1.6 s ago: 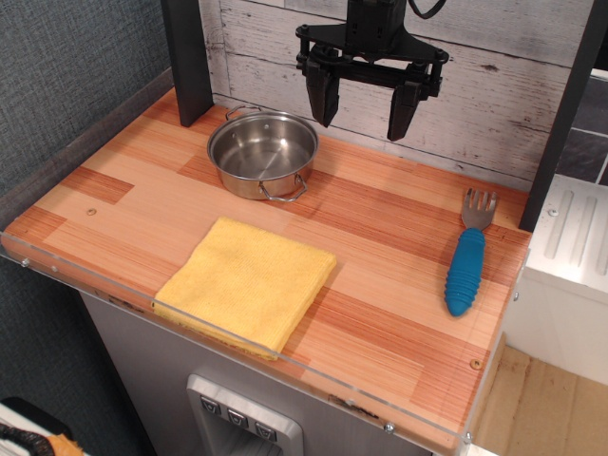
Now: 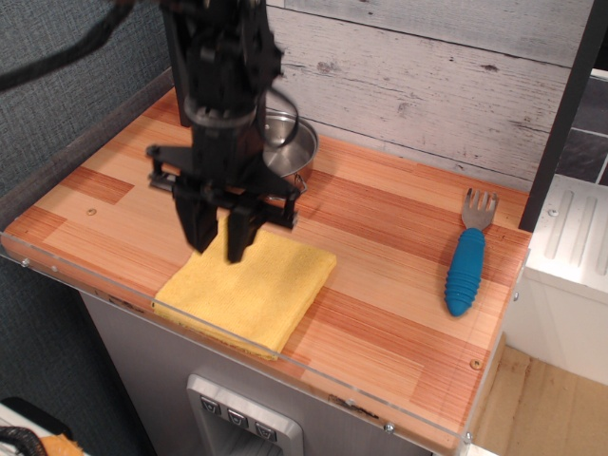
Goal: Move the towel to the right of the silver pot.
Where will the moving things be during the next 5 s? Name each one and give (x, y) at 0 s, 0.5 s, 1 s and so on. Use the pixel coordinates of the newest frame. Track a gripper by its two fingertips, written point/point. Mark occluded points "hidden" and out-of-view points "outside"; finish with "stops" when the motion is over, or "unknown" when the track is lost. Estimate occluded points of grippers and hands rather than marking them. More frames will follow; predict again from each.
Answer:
yellow folded towel: (246, 284) (246, 284) (252, 281) (272, 269) (313, 250) (341, 237) (363, 225) (373, 218) stops
black robot gripper: (200, 252)/(234, 262) (230, 288)/(243, 292) (246, 298)/(256, 300) (267, 286)/(277, 288) (307, 268)/(316, 271) (334, 254)/(344, 257) (355, 241)/(364, 244) (365, 232)/(377, 236) (364, 231)/(384, 237) (352, 199)/(401, 212) (345, 176)/(413, 194)

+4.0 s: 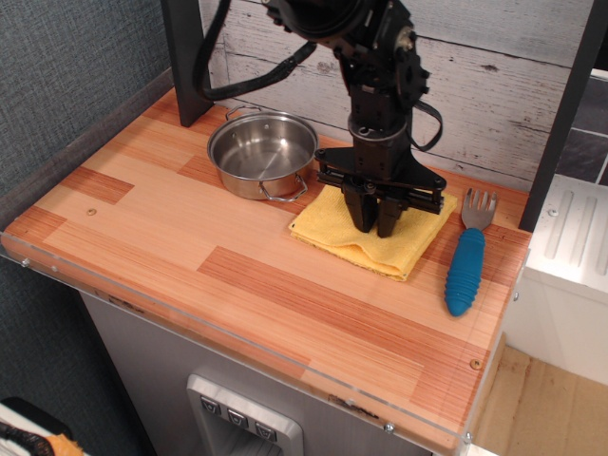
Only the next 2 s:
black robot gripper: (364, 231)/(384, 237) (352, 199)/(401, 212) (345, 176)/(413, 194) (293, 156)/(365, 172) (204, 129)/(282, 138)

